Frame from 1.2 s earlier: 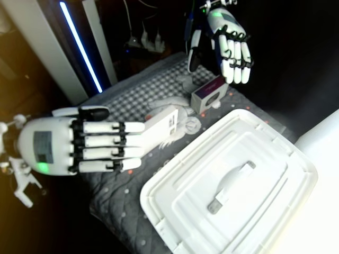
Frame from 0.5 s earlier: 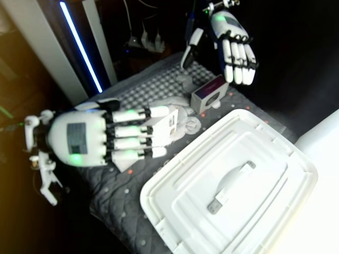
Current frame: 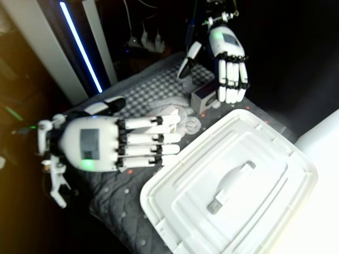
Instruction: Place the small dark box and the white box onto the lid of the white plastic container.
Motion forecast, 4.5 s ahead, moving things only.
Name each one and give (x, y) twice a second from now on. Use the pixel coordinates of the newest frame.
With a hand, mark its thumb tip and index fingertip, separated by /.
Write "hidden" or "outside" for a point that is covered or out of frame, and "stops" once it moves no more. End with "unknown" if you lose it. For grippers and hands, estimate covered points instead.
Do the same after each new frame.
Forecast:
small dark purple box: (210, 94) (210, 94) (210, 94) (208, 92) (216, 88) (238, 94) (251, 114) (256, 127) (252, 150) (252, 150)
flat white box: (145, 138) (143, 137) (141, 135) (140, 137) (143, 138) (159, 150) (180, 178) (197, 203) (212, 223) (213, 223)
left robot hand: (124, 101)/(179, 119) (126, 111)/(169, 123) (127, 122)/(159, 127) (126, 123)/(157, 128) (128, 121)/(160, 128) (145, 128)/(179, 141) (168, 153)/(204, 171) (182, 162)/(225, 179) (168, 112)/(237, 123) (127, 72)/(173, 72)
right robot hand: (180, 79)/(221, 101) (185, 85)/(216, 107) (190, 91)/(211, 114) (196, 85)/(208, 104) (203, 79)/(213, 100) (220, 83)/(237, 108) (233, 101)/(257, 130) (239, 106)/(281, 135) (219, 98)/(300, 98) (199, 53)/(273, 15)

